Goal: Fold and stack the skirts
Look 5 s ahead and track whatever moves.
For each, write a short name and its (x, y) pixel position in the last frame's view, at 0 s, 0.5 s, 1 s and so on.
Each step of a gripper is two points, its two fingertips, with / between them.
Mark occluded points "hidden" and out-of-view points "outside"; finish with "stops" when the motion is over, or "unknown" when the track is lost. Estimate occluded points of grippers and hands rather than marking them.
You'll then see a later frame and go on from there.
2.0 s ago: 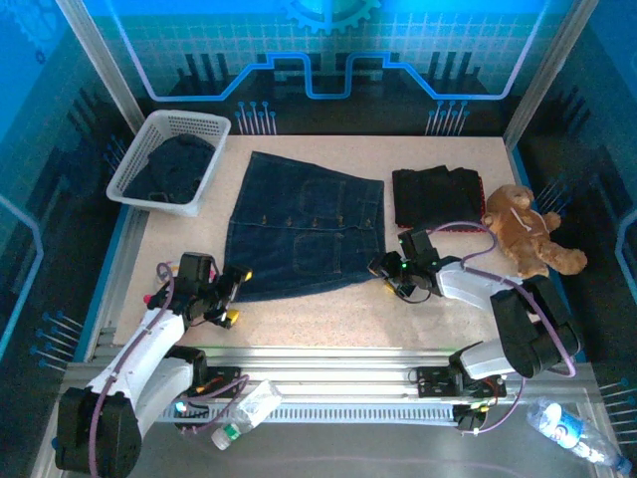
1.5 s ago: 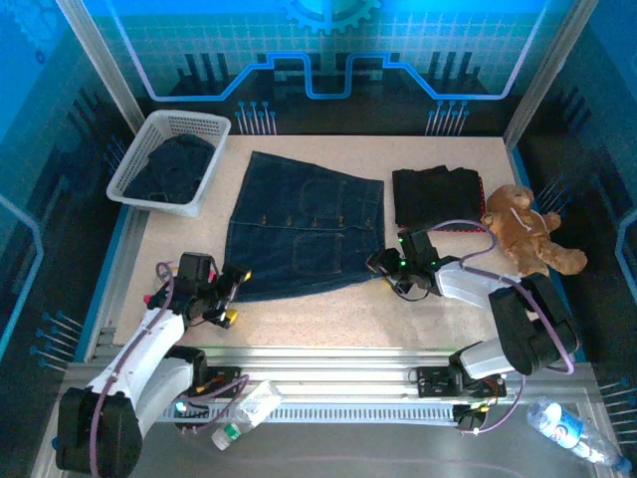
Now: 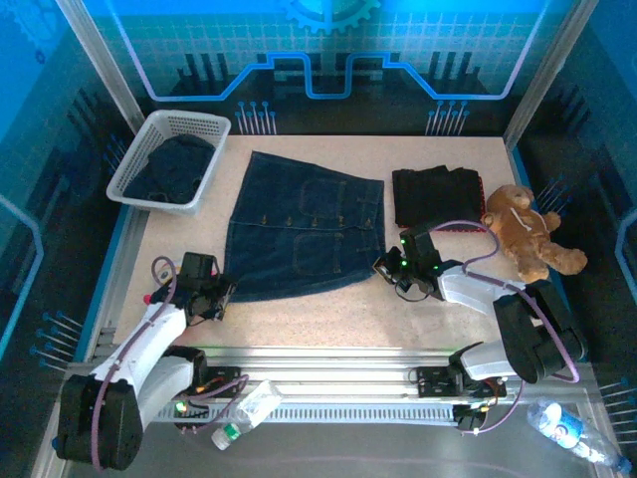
buttoned blue denim skirt: (301, 227) (301, 228) (301, 228) (302, 223) (301, 216) (301, 211) (300, 195) (300, 194) (302, 195) (304, 198) (305, 212)
robot's left gripper: (226, 304)/(233, 287) (226, 310)/(232, 296) (227, 297)/(227, 297) (221, 273)/(221, 273) (208, 265)/(208, 264) (215, 218)/(215, 218) (230, 142)/(231, 142) (235, 146)/(235, 146) (227, 151)/(251, 129) (267, 196)/(286, 173) (254, 241)/(273, 218)
robot's right gripper: (377, 267)/(377, 267) (377, 264)/(378, 265) (378, 263)/(379, 263) (379, 263)/(380, 263) (373, 261)/(373, 261) (384, 233)/(385, 234) (386, 189)/(386, 190) (383, 185)/(383, 185) (370, 158)/(384, 185) (338, 183)/(360, 202) (339, 217)/(363, 234)

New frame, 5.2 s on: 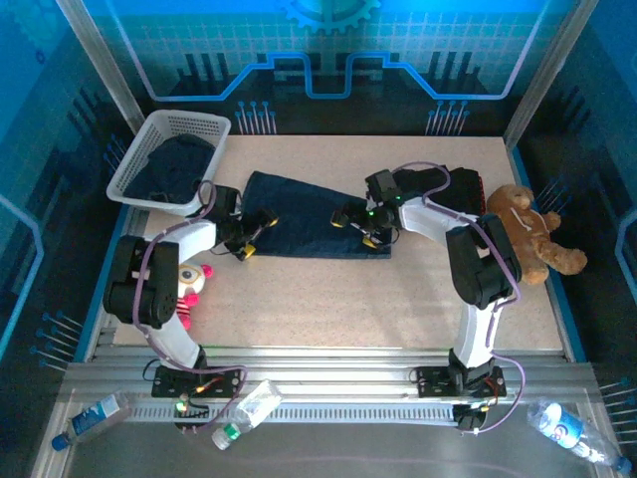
buttoned blue denim skirt: (305, 220) (305, 220) (307, 224) (302, 234) (301, 234) (301, 234) (301, 234) (300, 234) (295, 234) (290, 234) (286, 234)
robot's left gripper: (255, 248)/(274, 224) (258, 217)/(274, 191) (250, 239)/(263, 212) (236, 252)/(248, 222) (250, 198)/(261, 171) (248, 205)/(262, 178) (275, 188)/(295, 169) (297, 250)/(300, 248) (301, 268)/(303, 267) (305, 267)/(306, 266) (275, 238)/(287, 228)
robot's right gripper: (336, 224)/(362, 240) (300, 222)/(324, 240) (333, 230)/(358, 247) (345, 226)/(372, 242) (335, 196)/(361, 211) (344, 200)/(371, 214) (361, 218)/(388, 235) (368, 249)/(386, 268) (365, 244)/(380, 263) (364, 238)/(366, 240) (344, 224)/(348, 224)

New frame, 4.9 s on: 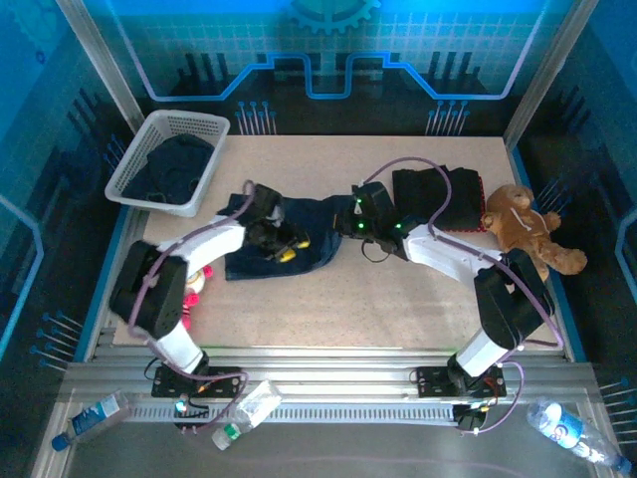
robot's left gripper: (293, 254)/(305, 245) (228, 249)/(238, 241) (236, 247)/(238, 245) (231, 247)/(239, 239) (234, 252)/(238, 247) (235, 252)/(239, 247) (223, 242)/(229, 236) (251, 228)/(257, 222) (270, 212)/(277, 206) (256, 209)/(272, 198) (248, 239)/(273, 220)
robot's right gripper: (339, 221)/(342, 221) (357, 225)/(361, 225) (318, 210)/(321, 208) (263, 257)/(265, 254) (273, 230)/(275, 228) (262, 231)/(264, 228) (253, 252)/(264, 237) (287, 199)/(287, 199) (302, 244)/(303, 244) (320, 210)/(334, 212) (307, 219)/(320, 213)

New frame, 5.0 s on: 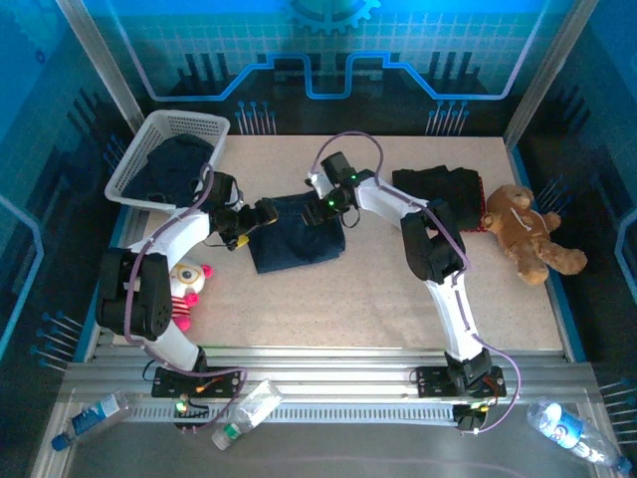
buttoned blue denim skirt: (293, 230) (289, 230) (280, 225) (282, 227) stops
robot's left gripper: (248, 239)/(273, 220) (247, 225)/(271, 207) (259, 220)/(274, 208) (251, 235)/(266, 221) (250, 226)/(267, 213) (244, 223)/(266, 201) (244, 224)/(266, 203) (248, 217)/(270, 196) (265, 233)/(285, 211) (261, 231)/(280, 209) (262, 231)/(281, 208)
robot's right gripper: (307, 219)/(320, 213) (295, 207)/(296, 206) (284, 211)/(286, 210) (306, 218)/(317, 215) (316, 241)/(321, 242) (303, 209)/(317, 209) (302, 216)/(306, 216) (290, 212)/(292, 212) (288, 217)/(309, 216) (301, 217)/(328, 223) (298, 224)/(324, 231)

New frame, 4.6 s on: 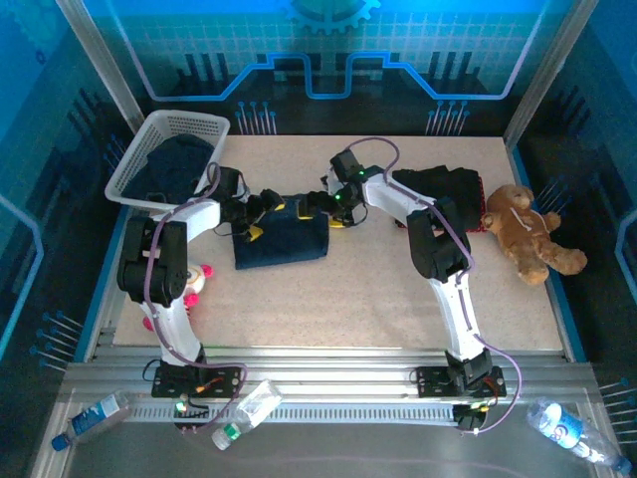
buttoned blue denim skirt: (281, 231) (281, 231) (281, 231) (279, 231) (278, 232) (308, 224) (367, 203) (393, 192) (409, 195) (425, 197) (431, 198)
robot's left gripper: (262, 231)/(280, 209) (262, 231)/(281, 208) (262, 231)/(281, 208) (262, 231)/(281, 208) (262, 231)/(281, 208) (256, 217)/(272, 193) (248, 218)/(265, 193) (248, 220)/(266, 195) (248, 221)/(266, 196) (251, 224)/(268, 199) (251, 227)/(269, 202)
robot's right gripper: (301, 218)/(328, 225) (301, 224)/(328, 232) (304, 225)/(330, 233) (299, 225)/(324, 233) (285, 232)/(294, 235) (317, 226)/(320, 226) (375, 182)/(378, 180) (390, 174)/(393, 172) (412, 149)/(416, 148) (439, 183)/(442, 182) (440, 191)/(443, 191)

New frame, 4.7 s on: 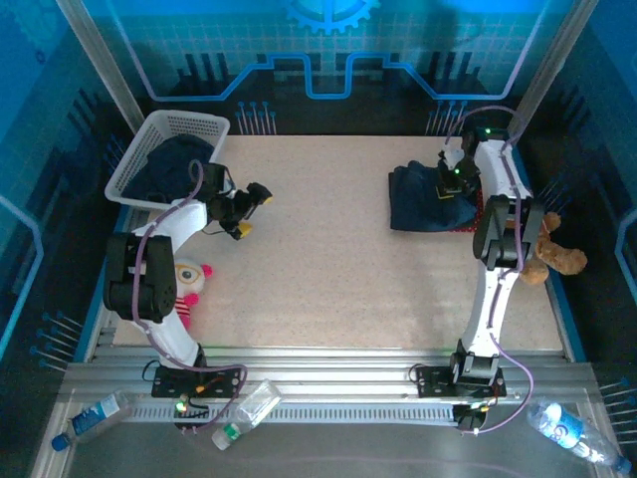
robot's left gripper: (251, 227)/(269, 201) (251, 227)/(269, 202) (251, 228)/(269, 203) (251, 228)/(269, 203) (251, 229)/(269, 203) (251, 229)/(269, 204) (251, 229)/(269, 204) (249, 216)/(268, 191) (164, 161)/(190, 138) (172, 182)/(192, 161) (181, 168)/(181, 168)
robot's right gripper: (441, 196)/(444, 195) (443, 188)/(453, 186) (427, 180)/(460, 179) (415, 194)/(445, 193) (469, 183)/(487, 192) (465, 193)/(469, 195) (468, 173)/(469, 173) (463, 177)/(498, 173) (437, 154)/(475, 162) (428, 175)/(463, 183) (432, 181)/(468, 191)

